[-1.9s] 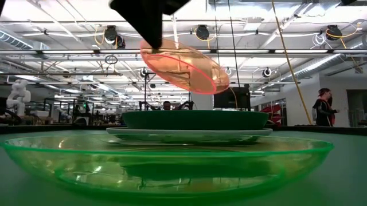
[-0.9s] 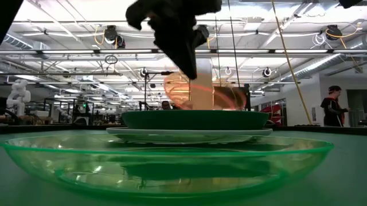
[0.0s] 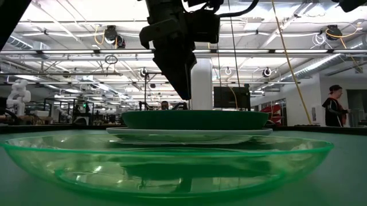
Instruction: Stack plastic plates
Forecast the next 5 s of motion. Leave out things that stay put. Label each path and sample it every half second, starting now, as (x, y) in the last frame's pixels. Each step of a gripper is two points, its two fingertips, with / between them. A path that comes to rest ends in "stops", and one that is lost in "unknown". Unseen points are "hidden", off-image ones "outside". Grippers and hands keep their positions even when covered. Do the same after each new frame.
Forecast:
robot's left gripper: (189, 100)/(187, 100) (184, 79)/(179, 76) (155, 53)/(140, 47) (105, 32)/(88, 27) (90, 13)/(75, 10) (71, 35)/(56, 33) (77, 33)/(62, 28) (82, 36)/(68, 32) stops
robot's right gripper: outside/(351, 3) outside/(356, 7) outside outside outside outside outside outside outside outside outside

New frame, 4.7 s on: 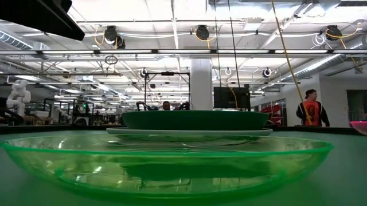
translucent pink plate: (361, 127) (359, 134) (360, 138) (360, 136) (360, 133) (353, 126) (335, 63) (316, 40) (290, 33) (256, 14) (231, 17)
robot's left gripper: (82, 36)/(69, 32) (85, 34)/(72, 30) (86, 34)/(73, 30) (86, 34)/(73, 30) (86, 34)/(73, 30) (86, 34)/(73, 30) (86, 34)/(73, 30) (90, 37)/(79, 33) (93, 36)/(82, 32) (91, 35)/(80, 29) (99, 39)/(91, 34)
robot's right gripper: outside outside outside outside outside outside outside outside (351, 32)/(351, 32) (298, 12)/(298, 12) (278, 5)/(278, 5)

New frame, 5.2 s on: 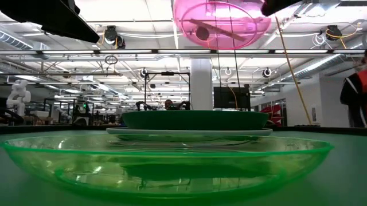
translucent pink plate: (222, 21) (205, 47) (196, 65) (194, 74) (197, 76) (198, 79) (199, 92) hidden hidden hidden hidden
robot's left gripper: (99, 39)/(91, 34) (99, 39)/(91, 34) (97, 40)/(90, 33) (94, 42)/(86, 36) (95, 42)/(87, 36) (95, 42)/(87, 35) (95, 42)/(88, 35) (95, 42)/(87, 35) (95, 41)/(88, 34) (88, 17)/(74, 2) outside
robot's right gripper: (264, 13)/(264, 13) (238, 47)/(238, 47) (228, 67)/(228, 67) (224, 68)/(224, 68) (224, 67)/(224, 67) (223, 66)/(223, 66) (225, 88)/(225, 88) (224, 94)/(223, 94) (227, 91)/(221, 88) (252, 50)/(243, 52) (287, 20)/(274, 26)

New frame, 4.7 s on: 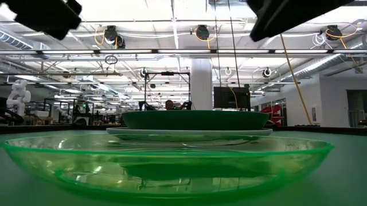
translucent green plate: (167, 165) (167, 165) (167, 165) (166, 165) (164, 160) (160, 148) (172, 99) (197, 24) (198, 10) (202, 22) (205, 34)
robot's left gripper: (78, 21)/(51, 2) outside outside (62, 106)/outside (74, 159)/(5, 202) (53, 180)/(52, 181) (68, 120)/(67, 121) outside outside outside (180, 17)/(180, 17)
robot's right gripper: (267, 32)/(256, 37) (291, 17)/(277, 23) (299, 5)/(284, 15) outside/(283, 6) outside/(283, 7) outside/(283, 7) outside/(283, 8) (312, 36)/(299, 40) (348, 30)/(332, 35) outside/(347, 36) outside/(346, 36)

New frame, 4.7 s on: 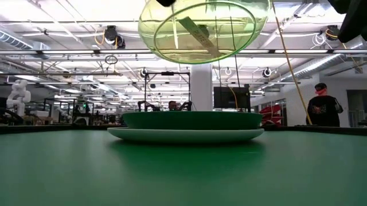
translucent green plate: (204, 26) (206, 39) (207, 51) (207, 70) (204, 95) hidden hidden hidden hidden hidden hidden
robot's left gripper: (170, 3)/(170, 3) (190, 31)/(190, 31) (201, 42)/(201, 42) (199, 65)/(199, 65) (204, 83)/(204, 83) (198, 103)/(199, 104) (199, 99)/(202, 104) (206, 76)/(209, 81) (196, 66)/(196, 73) (180, 47)/(179, 50) (167, 50)/(170, 51)
robot's right gripper: (366, 32)/(346, 36) outside/(349, 36) outside outside outside outside outside (353, 49)/(339, 43) (294, 53)/(286, 48) (253, 53)/(247, 49) (234, 79)/(230, 76)

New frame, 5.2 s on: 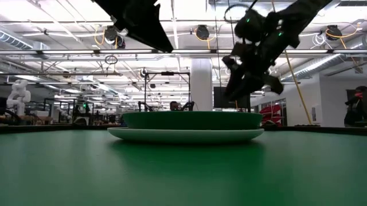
translucent green plate: hidden hidden hidden hidden hidden hidden hidden (207, 90) (213, 76) (221, 68) (209, 79)
robot's left gripper: (168, 50)/(173, 51) (170, 61)/(176, 63) (171, 60)/(177, 61) (172, 60)/(178, 61) (173, 61)/(179, 63) (173, 61)/(179, 63) (173, 61)/(179, 62) (174, 60)/(180, 60) (176, 51)/(184, 47) (189, 9)/(197, 2) (186, 4)/outside
robot's right gripper: (231, 95)/(226, 91) (222, 116)/(216, 111) (217, 120)/(211, 114) (215, 127)/(210, 121) (216, 130)/(213, 126) (215, 128)/(215, 128) (216, 112)/(216, 112) (224, 83)/(224, 83) (236, 70)/(236, 70) (250, 60)/(250, 60) (242, 68)/(242, 68)

